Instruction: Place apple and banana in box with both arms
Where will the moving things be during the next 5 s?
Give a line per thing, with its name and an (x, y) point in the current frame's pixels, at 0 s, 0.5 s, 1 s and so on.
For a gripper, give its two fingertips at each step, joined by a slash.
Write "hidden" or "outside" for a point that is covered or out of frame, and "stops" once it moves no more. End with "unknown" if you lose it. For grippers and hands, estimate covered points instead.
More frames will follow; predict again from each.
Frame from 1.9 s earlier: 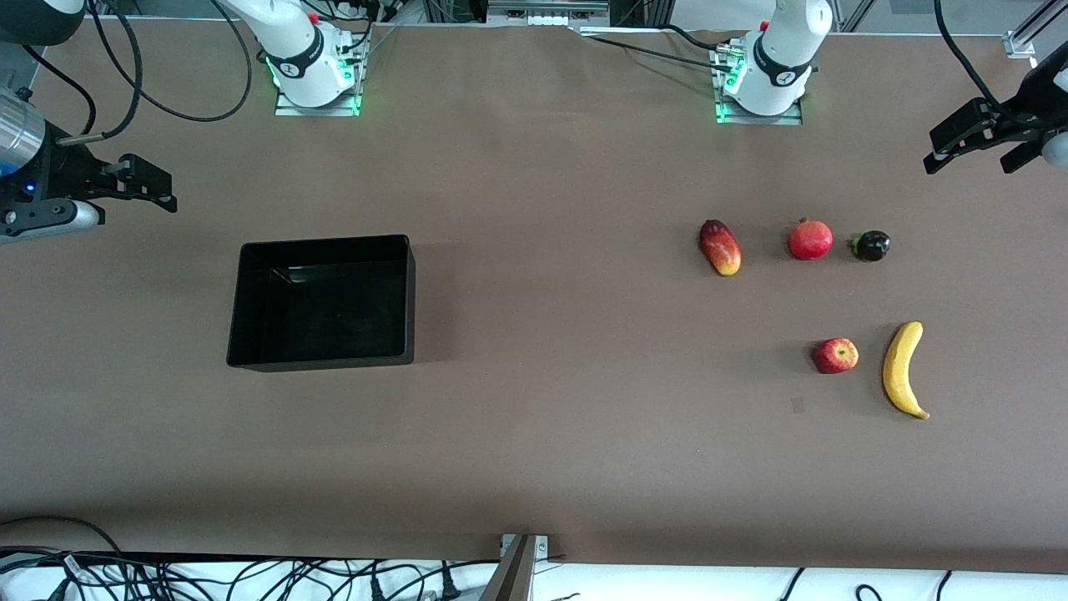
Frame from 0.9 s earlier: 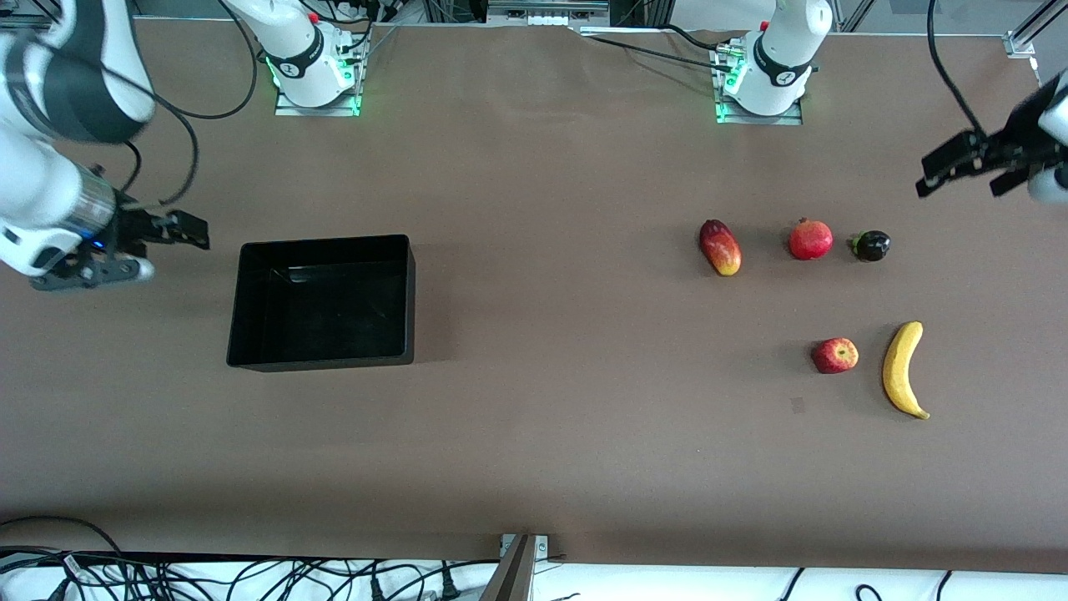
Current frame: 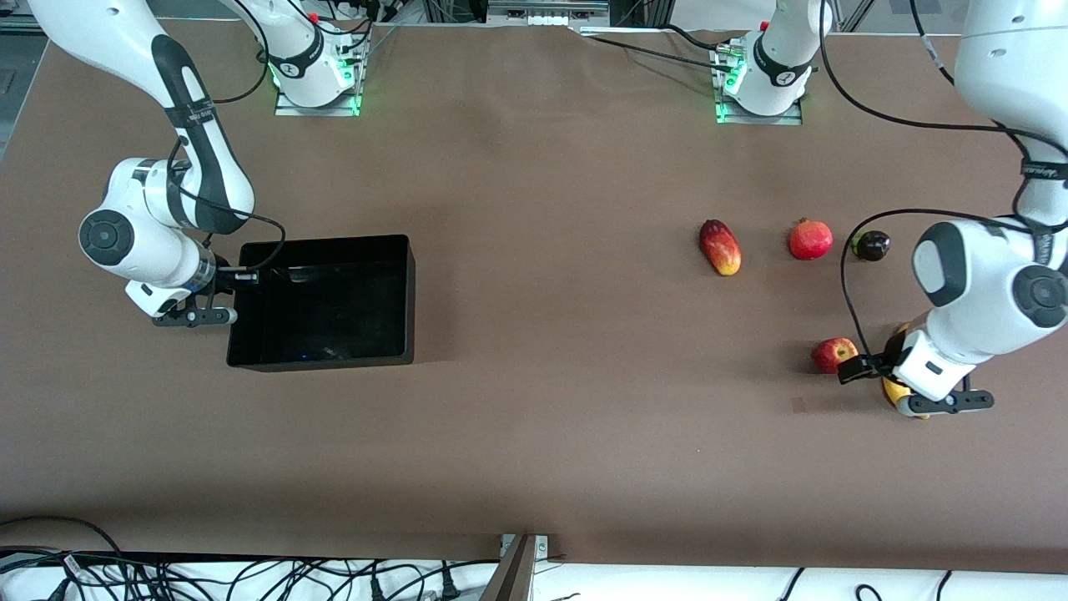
black box: (322, 302) (322, 310) (431, 297) (510, 295) (589, 293) (624, 292) stops
red apple: (836, 356) (836, 356) (838, 357) (817, 330) (796, 303) (730, 283) (663, 272) hidden hidden (599, 265) (599, 265)
robot's left gripper: (844, 379)/(891, 375) (817, 369)/(861, 365) (813, 368)/(854, 365) (816, 371)/(846, 368) (808, 335)/(841, 328) (712, 295)/(746, 286) (651, 292)/(682, 281) (596, 280)/(625, 270) (586, 285)/(614, 277) (587, 290)/(628, 274) (707, 333)/(754, 314)
robot's right gripper: (229, 289)/(258, 288) (245, 300)/(247, 299) (331, 301)/(334, 301) (464, 270)/(467, 270) (538, 274)/(540, 274) (532, 278)/(550, 278) (438, 304)/(489, 307) (280, 261)/(338, 263) (183, 207)/(240, 206) (142, 209)/(204, 206) (131, 210)/(194, 207)

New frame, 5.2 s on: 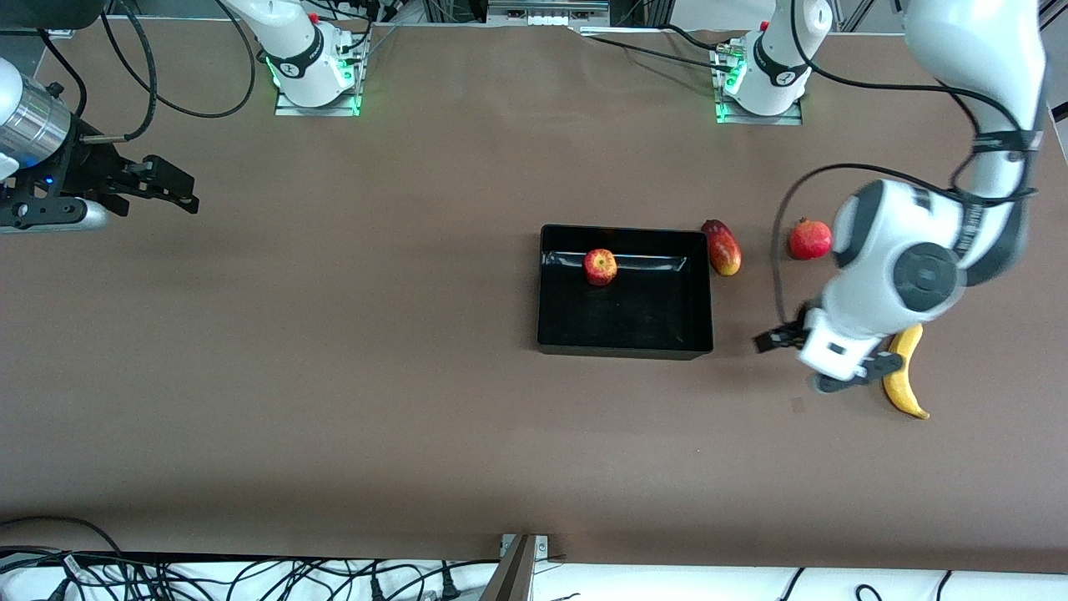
yellow banana: (903, 371) (903, 371) (903, 371) (903, 371) (908, 372) (863, 356) (770, 331) (680, 304) (654, 293) stops
robot's left gripper: (765, 345)/(813, 330) (881, 353)/(933, 357) (895, 356)/(943, 370) (884, 360)/(929, 374) (888, 366)/(906, 371) (868, 356)/(885, 358) (731, 341)/(748, 338) (655, 310)/(672, 307) (633, 299)/(649, 297) (627, 298)/(642, 297) (618, 300)/(649, 298)

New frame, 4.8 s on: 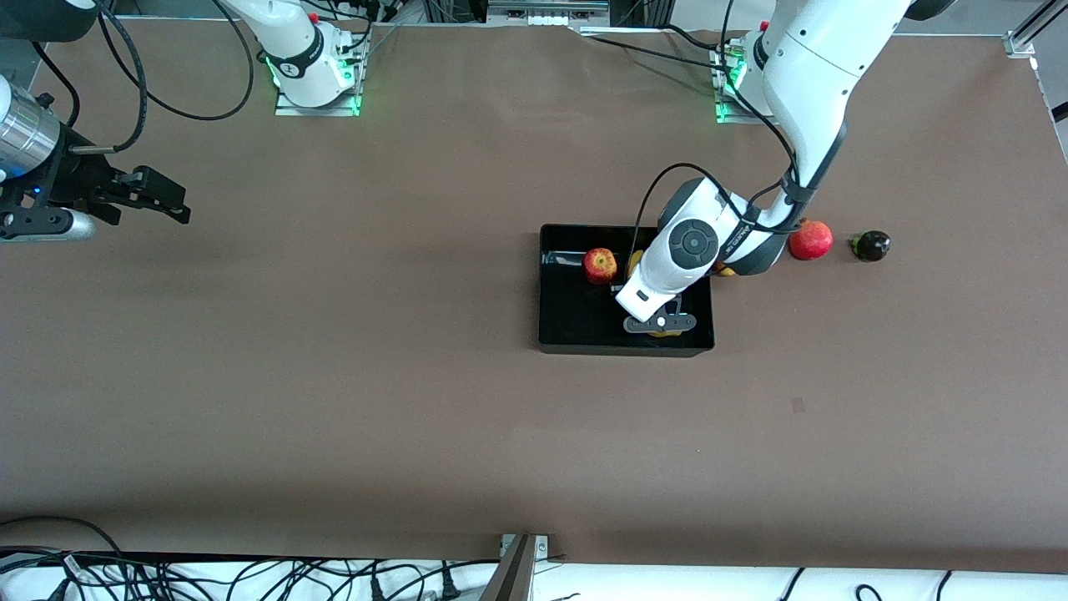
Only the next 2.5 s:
robot's left gripper: (623, 300)/(643, 299) (636, 296)/(679, 290) (733, 272)/(787, 259) (923, 202)/(993, 197) (942, 190)/(1017, 187) (941, 175)/(1016, 175)

